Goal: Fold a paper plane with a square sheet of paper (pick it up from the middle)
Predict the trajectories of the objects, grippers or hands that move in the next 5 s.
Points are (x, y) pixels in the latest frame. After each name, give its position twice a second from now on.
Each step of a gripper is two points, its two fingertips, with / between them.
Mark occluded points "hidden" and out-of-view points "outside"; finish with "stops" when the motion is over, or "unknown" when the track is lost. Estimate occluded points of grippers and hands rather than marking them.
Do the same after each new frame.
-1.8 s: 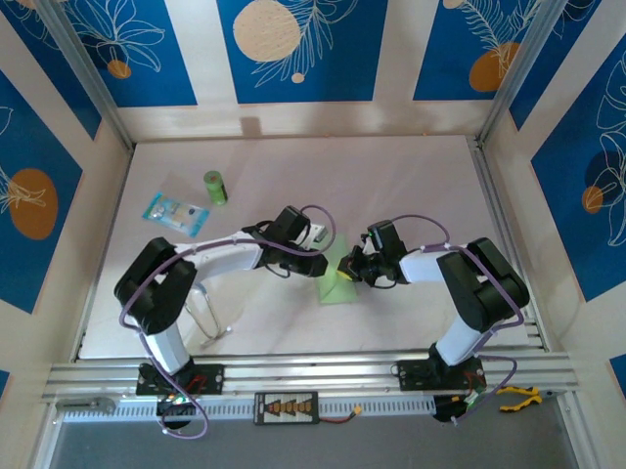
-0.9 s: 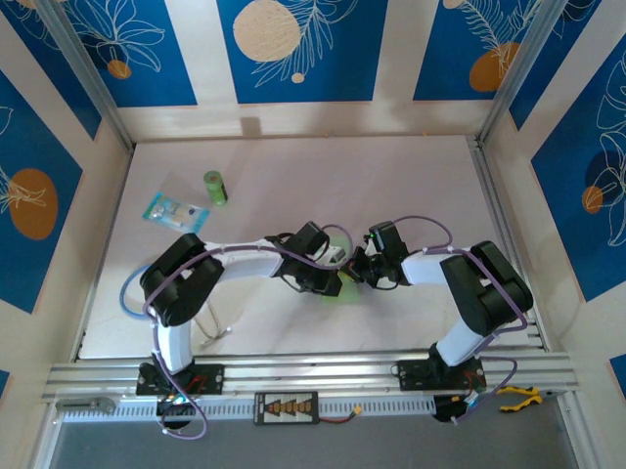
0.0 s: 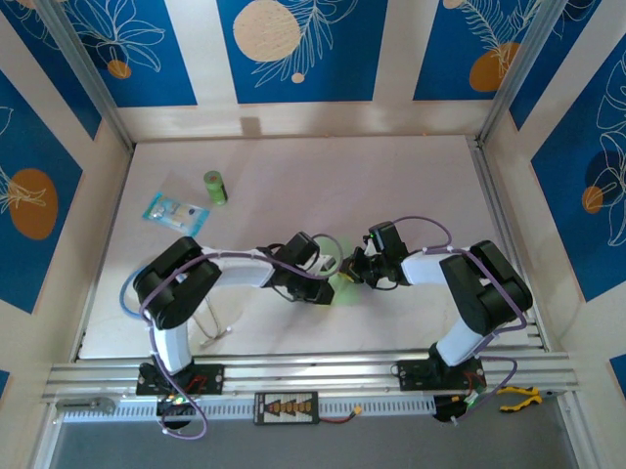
robot's left gripper: (329, 303)/(332, 303) (327, 299)/(329, 299) (328, 293)/(329, 293) (327, 295)/(327, 295) (326, 295)/(326, 295) (326, 295)/(326, 295) (326, 295)/(326, 295) (326, 294)/(326, 294) (337, 287)/(338, 287) (326, 296)/(328, 296) (313, 303)/(315, 304)
robot's right gripper: (341, 271)/(342, 271) (341, 271)/(342, 271) (341, 271)/(342, 271) (336, 272)/(336, 273) (335, 282)/(335, 282) (353, 267)/(354, 267) (350, 259)/(350, 259) (346, 270)/(347, 270) stops

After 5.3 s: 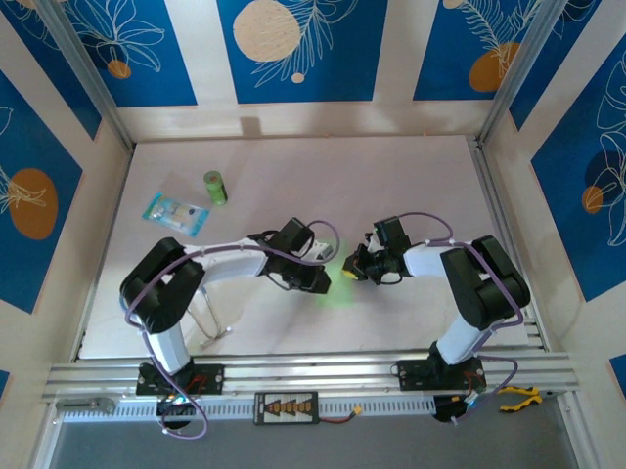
robot's left gripper: (326, 292)/(328, 292) (320, 308)/(322, 308) (320, 290)/(321, 290) (324, 279)/(325, 279) (319, 279)/(320, 279) stops
robot's right gripper: (344, 270)/(344, 271) (344, 270)/(344, 270) (343, 270)/(344, 270) (339, 262)/(341, 264) (347, 289)/(354, 293) (348, 296)/(355, 301) (343, 294)/(353, 300) (333, 276)/(343, 283) (335, 271)/(342, 276) (339, 271)/(343, 274) (342, 275)/(342, 275)

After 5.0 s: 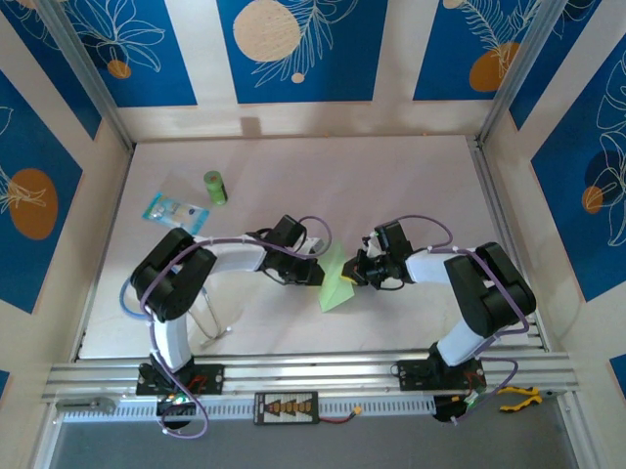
green folded paper: (331, 274) (334, 271) (348, 270) (369, 270) (378, 262) (365, 259) (338, 270) (328, 272) stops
robot's left gripper: (319, 283)/(322, 283) (310, 259)/(314, 259) (279, 257)/(286, 259) (253, 252)/(283, 259) (237, 248)/(269, 253) (215, 258)/(249, 254) (206, 259)/(240, 253) (239, 261)/(260, 260) (271, 261)/(286, 258) (284, 266)/(297, 262) (304, 270)/(314, 268)
robot's right gripper: (342, 275)/(342, 275) (348, 271)/(348, 272) (358, 273)/(358, 273) (374, 275)/(375, 275) (388, 258)/(389, 258) (369, 255)/(370, 255) (322, 270)/(327, 268) (339, 256)/(346, 257) (341, 266)/(342, 266) (341, 272)/(341, 272) (341, 272)/(341, 272)

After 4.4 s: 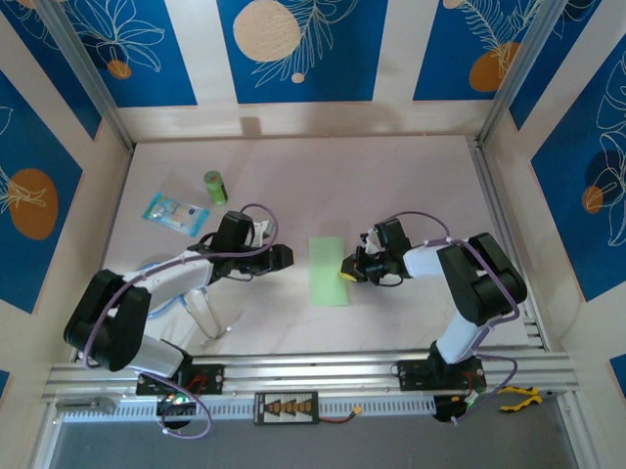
robot's left gripper: (281, 265)/(294, 261) (302, 268)/(312, 265) (305, 275)/(315, 273) (306, 275)/(312, 274) (310, 274)/(316, 272) (307, 273)/(316, 271) (310, 274)/(318, 272) (310, 275)/(320, 271) (312, 272)/(321, 267) (314, 270)/(319, 267) (314, 272)/(314, 272)

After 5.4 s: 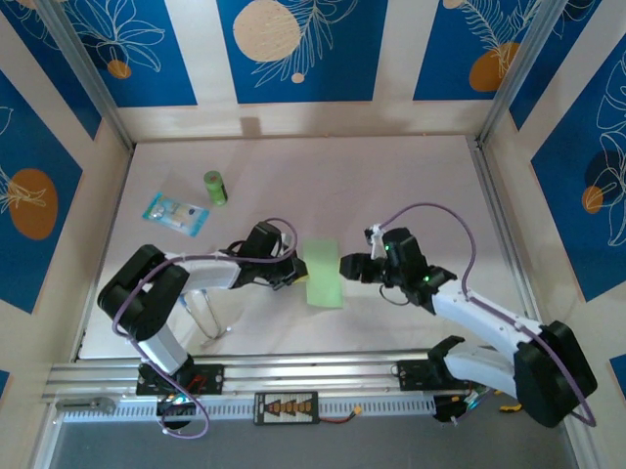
robot's left gripper: (308, 275)/(308, 275) (308, 272)/(308, 272) (309, 270)/(309, 270) (309, 270)/(309, 270) (309, 270)/(309, 270) (291, 268)/(299, 261) (297, 242)/(302, 241) (313, 246)/(316, 245) (311, 258)/(313, 257) stops
robot's right gripper: (341, 264)/(353, 263) (320, 306)/(331, 289) (314, 303)/(324, 286) (313, 295)/(319, 286) (316, 291)/(318, 288) (320, 291)/(320, 290) (309, 293)/(309, 293) (309, 297)/(309, 296) (308, 292)/(308, 292) (316, 284)/(317, 284) (318, 284)/(318, 284)

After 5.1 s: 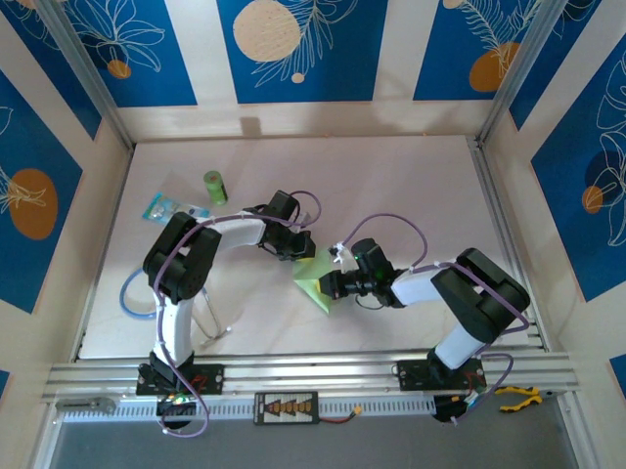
robot's left gripper: (311, 258)/(313, 257) (311, 257)/(313, 257) (311, 257)/(313, 257) (311, 257)/(313, 257) (311, 257)/(313, 257) (311, 257)/(313, 257) (311, 257)/(313, 257) (311, 257)/(313, 257) (310, 250)/(315, 249) (304, 257)/(304, 257) (315, 282)/(315, 282)

